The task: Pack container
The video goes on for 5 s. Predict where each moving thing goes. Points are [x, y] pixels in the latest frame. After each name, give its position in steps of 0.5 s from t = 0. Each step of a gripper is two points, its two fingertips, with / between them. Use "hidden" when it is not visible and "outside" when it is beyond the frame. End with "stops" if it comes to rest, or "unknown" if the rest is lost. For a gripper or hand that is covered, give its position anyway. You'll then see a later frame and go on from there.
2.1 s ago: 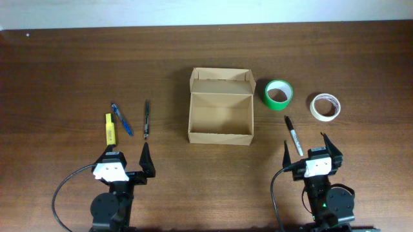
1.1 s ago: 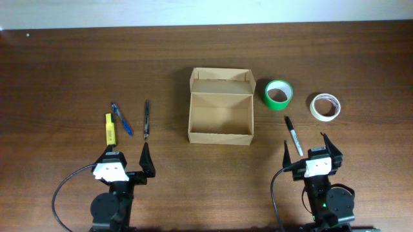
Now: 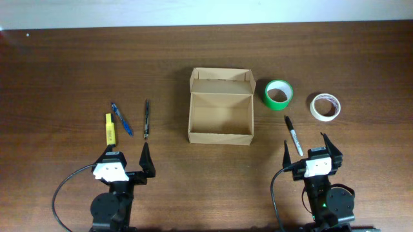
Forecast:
robot's left gripper: [111, 147]/[144, 144] [111, 147]/[144, 144] [111, 147]/[144, 144] [106, 138]/[144, 140] [107, 108]/[148, 114] [126, 114]/[162, 123] [149, 117]/[184, 131] [143, 111]/[179, 124] [136, 87]/[176, 100] [141, 84]/[180, 96] [141, 84]/[180, 96]
robot's right gripper: [287, 143]/[323, 136] [287, 143]/[322, 136] [280, 145]/[314, 134] [280, 163]/[313, 144] [276, 183]/[305, 169] [297, 168]/[335, 157] [310, 112]/[355, 107] [286, 81]/[323, 77] [286, 88]/[317, 88] [280, 88]/[308, 88] [277, 100]/[301, 101]

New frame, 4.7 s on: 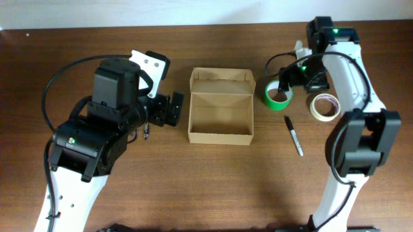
green tape roll: [278, 95] [278, 95] [278, 95] [277, 96] [274, 104] [276, 85] [244, 96] [217, 110] [221, 118] [233, 124] [241, 123]
robot's left gripper: [141, 84]/[180, 96] [141, 84]/[180, 96] [141, 84]/[180, 96] [141, 84]/[180, 96] [141, 84]/[180, 96] [140, 81]/[179, 94] [106, 62]/[155, 74] [18, 90]/[89, 93] [0, 113]/[75, 114] stops
robot's right gripper: [280, 92]/[305, 92] [278, 100]/[299, 100] [279, 97]/[297, 97] [280, 102]/[293, 102] [287, 104]/[287, 104] [314, 55]/[314, 55] [243, 98]/[243, 98] [230, 102]/[230, 102] [229, 114]/[230, 113] [246, 118]/[246, 118] [246, 118]/[253, 115]

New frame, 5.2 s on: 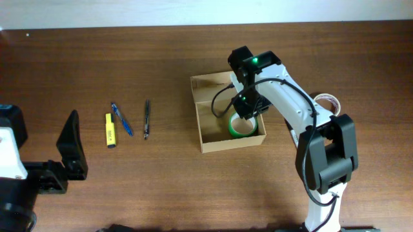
white masking tape roll: [325, 107] [325, 107] [325, 107] [325, 107] [325, 107] [325, 107] [325, 108] [322, 110] [321, 113] [345, 59] hidden
robot's left gripper: [0, 113]/[75, 114] outside/[75, 114] [3, 110]/[77, 112] [3, 110]/[77, 112] [5, 110]/[78, 112] [4, 109]/[78, 112] [15, 98]/[86, 104] stops
robot's right gripper: [247, 118]/[253, 115] [275, 50]/[295, 45] [352, 84]/[371, 88] [303, 117]/[318, 117] [302, 122]/[318, 122] [303, 110]/[319, 110] [301, 113]/[316, 113] [306, 113]/[310, 113] [308, 113]/[308, 113] [326, 57]/[327, 57] [235, 91]/[235, 91]

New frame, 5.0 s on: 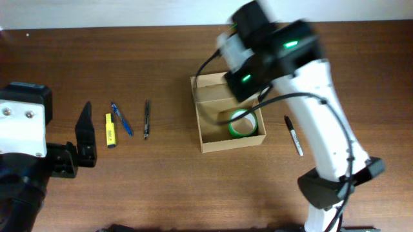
white masking tape roll: hidden hidden [238, 130] [246, 129] stops
robot's left gripper: [17, 98]/[88, 106] [20, 102]/[91, 111] [22, 102]/[92, 112] [22, 102]/[92, 111] [21, 101]/[92, 111] [22, 102]/[92, 111] [24, 102]/[94, 112] stops
robot's right gripper: [235, 91]/[235, 91] [224, 131]/[224, 130] [230, 136]/[231, 136] [233, 133]/[240, 128] [223, 132]/[239, 120] [241, 87]/[271, 72] [313, 87]/[347, 86] [290, 130]/[316, 129] [283, 146]/[305, 143] [283, 139]/[303, 136] [285, 136]/[303, 133]

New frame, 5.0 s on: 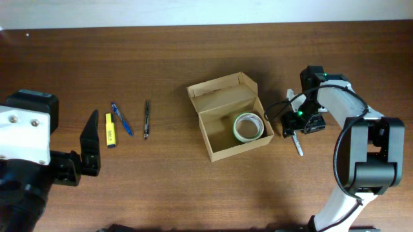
black-capped marker: [294, 135] [294, 135] [295, 135] [303, 104] [266, 87] [248, 97] [236, 113] [224, 129] [222, 134] [224, 141] [219, 144]
robot's left gripper: [26, 103]/[95, 114] [26, 103]/[95, 113] [26, 102]/[95, 113] [25, 100]/[95, 111] [26, 100]/[96, 112] [21, 110]/[92, 121] [20, 111]/[92, 123] [20, 111]/[92, 123] [20, 111]/[92, 123] [25, 111]/[95, 124] [24, 111]/[95, 124]
robot's right gripper: [285, 136]/[303, 133] [290, 138]/[301, 136] [296, 137]/[296, 137] [299, 116]/[299, 116] [268, 80]/[269, 79] [235, 110]/[235, 109] [234, 123]/[234, 123] [220, 134]/[220, 134] [221, 135]/[221, 135] [224, 141]/[224, 141] [217, 147]/[229, 129]

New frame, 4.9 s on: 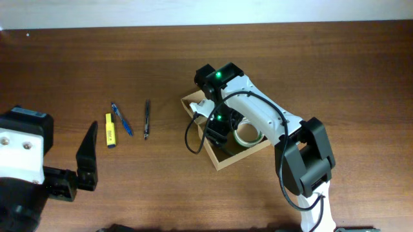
green tape roll: [249, 132] [247, 131] [243, 128] stops
white masking tape roll: [248, 133] [247, 131] [243, 129] stops
black-capped marker: [219, 145] [218, 140] [214, 134] [211, 126] stops
open cardboard box: [228, 122] [228, 121] [227, 116] [227, 112] stops
robot's left gripper: [24, 111]/[95, 124] [24, 111]/[95, 124] [24, 111]/[95, 124] [24, 111]/[95, 125] [25, 111]/[95, 125] [24, 112]/[95, 125] [33, 101]/[99, 110] [58, 92]/[105, 89] [71, 105]/[103, 93] [92, 115]/[119, 107] [88, 116]/[114, 112]
robot's right gripper: [217, 147]/[230, 130] [210, 139]/[225, 123] [203, 128]/[222, 116] [207, 115]/[229, 108] [206, 124]/[230, 115] [211, 102]/[243, 88] [279, 65]/[330, 54] [340, 64]/[399, 63] outside outside [407, 71]/outside

